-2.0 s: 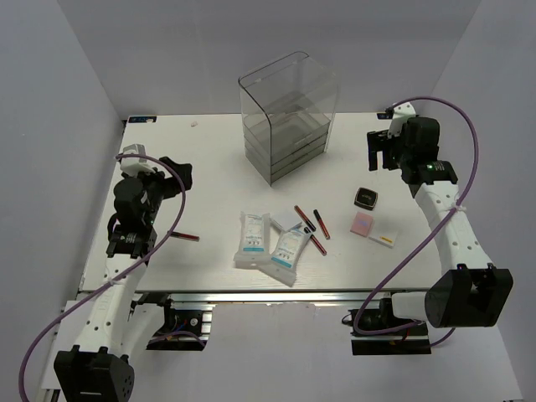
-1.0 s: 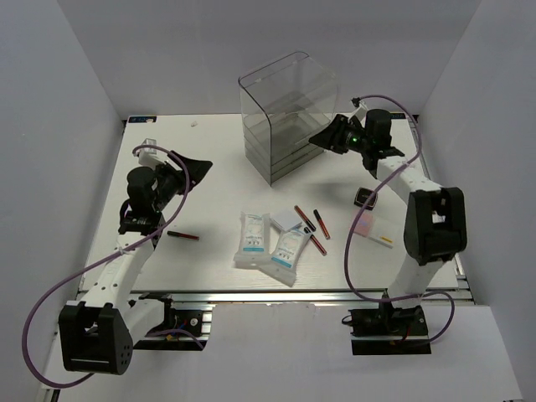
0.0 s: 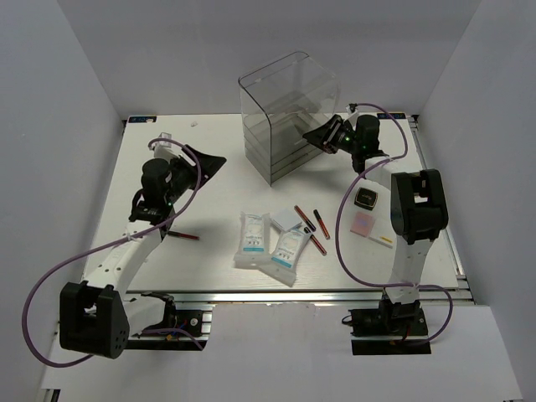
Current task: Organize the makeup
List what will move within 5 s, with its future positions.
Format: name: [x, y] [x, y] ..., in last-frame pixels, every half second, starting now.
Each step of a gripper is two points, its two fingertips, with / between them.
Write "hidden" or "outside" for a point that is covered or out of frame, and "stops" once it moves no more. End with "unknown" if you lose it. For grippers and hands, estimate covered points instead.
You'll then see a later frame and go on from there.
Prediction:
robot's left gripper: [215, 167]/[225, 159] [225, 163]/[235, 156] [245, 157]/[257, 151] [262, 156]/[275, 153] [261, 156]/[274, 153] [264, 159]/[277, 155] [264, 159]/[277, 155] [264, 159]/[277, 155] stops
robot's right gripper: [304, 135]/[308, 139] [304, 133]/[304, 134] [312, 133]/[312, 133] [316, 127]/[318, 129] [307, 139]/[310, 145] [302, 139]/[304, 144] [301, 141]/[302, 145] [300, 133]/[301, 137] [300, 135]/[300, 136] [301, 135]/[301, 136] [307, 135]/[307, 135]

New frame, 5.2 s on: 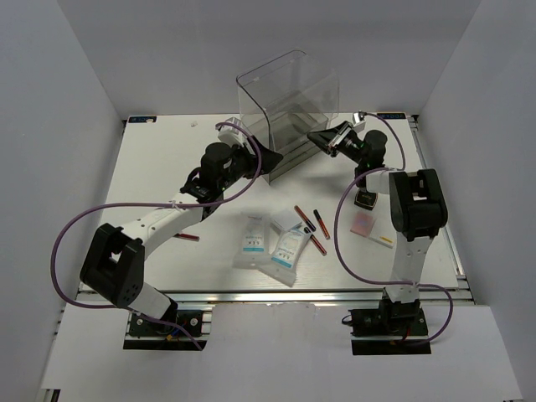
clear acrylic makeup organizer: [286, 115] [287, 114] [287, 113] [288, 112] [289, 110] [290, 107] stops
white cotton pad packet with blue label: [285, 255] [285, 255] [285, 255] [285, 255] [285, 255] [285, 255] [285, 255] [288, 251] [292, 218] [297, 171] [297, 117]
red lip gloss tube with black cap: [305, 218] [305, 218] [305, 218] [305, 218] [305, 218] [305, 218] [305, 218] [305, 218] [317, 215] [335, 211] [341, 210]
red lip gloss tube with black cap: [322, 224] [322, 224] [322, 224] [322, 224] [322, 224] [322, 224] [322, 224] hidden hidden [342, 222] [347, 221]
robot's left gripper: [267, 159]/[282, 156] [271, 147]/[287, 144] [277, 140]/[293, 138] [292, 132]/[293, 132] [295, 122]/[296, 122] [293, 105]/[293, 105] [289, 99]/[289, 99] stops
robot's right gripper: [308, 134]/[308, 134] [312, 131]/[312, 131] [314, 129]/[314, 129] [317, 125]/[317, 126] [318, 140]/[326, 139] [323, 227]/[321, 205] [302, 260]/[289, 242] [292, 252]/[289, 248] [296, 236]/[296, 236] [303, 170]/[303, 170] [298, 117]/[298, 117]

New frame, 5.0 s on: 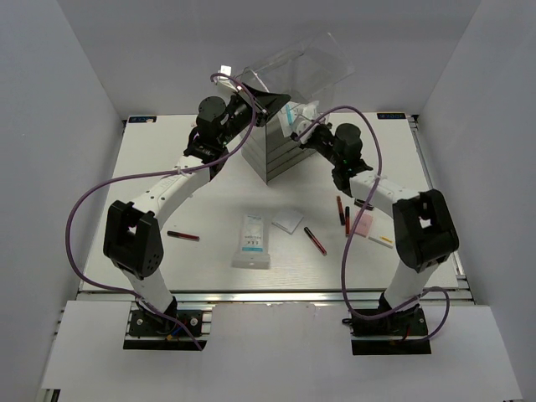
white cotton pad packet with blue label: [297, 117] [282, 123] [277, 127] stops
white cotton pad packet with blue label: [253, 240] [253, 240] [253, 240] [253, 240] [251, 238] [248, 228] [258, 214] [296, 185] [298, 143] [290, 114] [286, 107]
red lip gloss tube with black cap: [315, 241] [315, 241] [315, 241] [315, 241] [315, 241] [314, 242] [310, 244] [305, 247] [300, 251] [294, 256] [288, 261]
red lip gloss tube with black cap: [341, 210] [337, 211] hidden hidden [312, 210] [306, 209] hidden [306, 209] stops
red lip gloss tube with black cap: [347, 221] [345, 221] [340, 221] [337, 221] hidden [317, 221] stops
robot's right gripper: [299, 118]/[299, 118] [282, 122]/[292, 104] [302, 153]/[305, 140] [282, 249]/[267, 230] [263, 249]/[248, 233] [252, 234]/[251, 233] [259, 219]/[259, 219] [299, 190]/[299, 190] [296, 144]/[296, 144] [283, 118]/[283, 118] [286, 102]/[286, 102]

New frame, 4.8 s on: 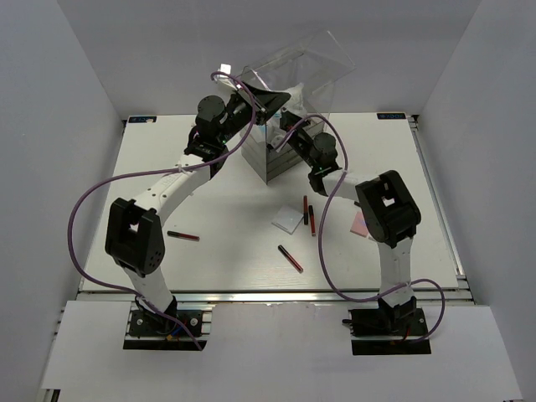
clear acrylic makeup organizer: [291, 105] [291, 104] [290, 104] [286, 108] [282, 111] stops
robot's left gripper: [288, 94]/[288, 94] [288, 95]/[288, 95] [288, 95]/[288, 95] [282, 125]/[285, 120] [263, 164]/[277, 151] [252, 184]/[255, 181] [247, 174]/[257, 165] stops
robot's right gripper: [282, 109]/[282, 109] [284, 112]/[292, 97] [297, 145]/[303, 126] [300, 221]/[299, 209] [299, 221]/[300, 209] [306, 163]/[316, 163] [293, 150]/[298, 154] [292, 149]/[296, 152] [294, 143]/[298, 147] [296, 142]/[296, 142] [308, 158]/[308, 158]

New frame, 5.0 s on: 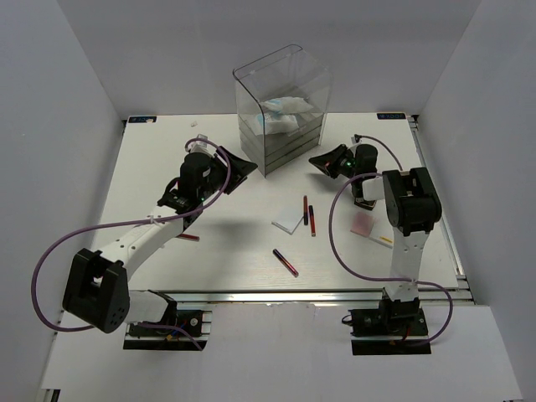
robot's left gripper: [247, 175]/[256, 165] [247, 177]/[256, 167] [247, 178]/[257, 168] [247, 179]/[257, 169] [247, 179]/[257, 169] [246, 180]/[255, 170] [249, 186]/[260, 176] [251, 202]/[266, 195] [244, 214]/[262, 211] [207, 211]/[220, 202] [191, 220]/[204, 209]
robot's right gripper: [310, 159]/[310, 159] [300, 136]/[304, 143] [294, 141]/[296, 146] [293, 140]/[294, 142] [295, 144]/[295, 144] [306, 155]/[306, 155] [309, 161]/[309, 162] [314, 161]/[321, 167] [317, 201]/[333, 188] [280, 248]/[280, 236] [272, 261]/[277, 246]

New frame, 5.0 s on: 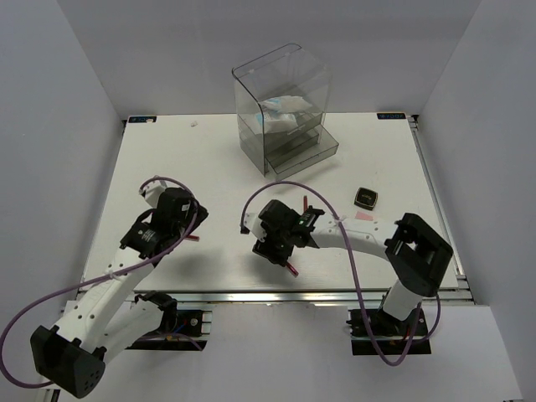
red lip gloss tube with black cap: [286, 262] [286, 262] [289, 257] hidden hidden [296, 152] [296, 156] [295, 162] [295, 162] [295, 162] hidden
red lip gloss tube with black cap: [183, 236] [183, 236] [183, 236] [183, 236] [183, 236] [183, 236] [183, 236] [185, 234] [211, 209] [276, 157] hidden
robot's left gripper: [191, 220]/[204, 209] [188, 223]/[201, 211] [188, 231]/[202, 217] [194, 227]/[206, 211] [194, 225]/[205, 208] [188, 236]/[199, 218] [187, 246]/[198, 231] [190, 242]/[191, 239] [220, 205]/[221, 204] [290, 157]/[292, 158] [297, 150]/[298, 151]
robot's right gripper: [272, 262]/[277, 247] [279, 264]/[284, 254] [281, 259]/[282, 256] [293, 147]/[293, 144] [295, 152]/[294, 143] [309, 158]/[317, 133] [310, 189]/[312, 187] [311, 190]/[313, 188] [322, 188]/[340, 175] [339, 181]/[343, 179] [338, 186]/[349, 183]

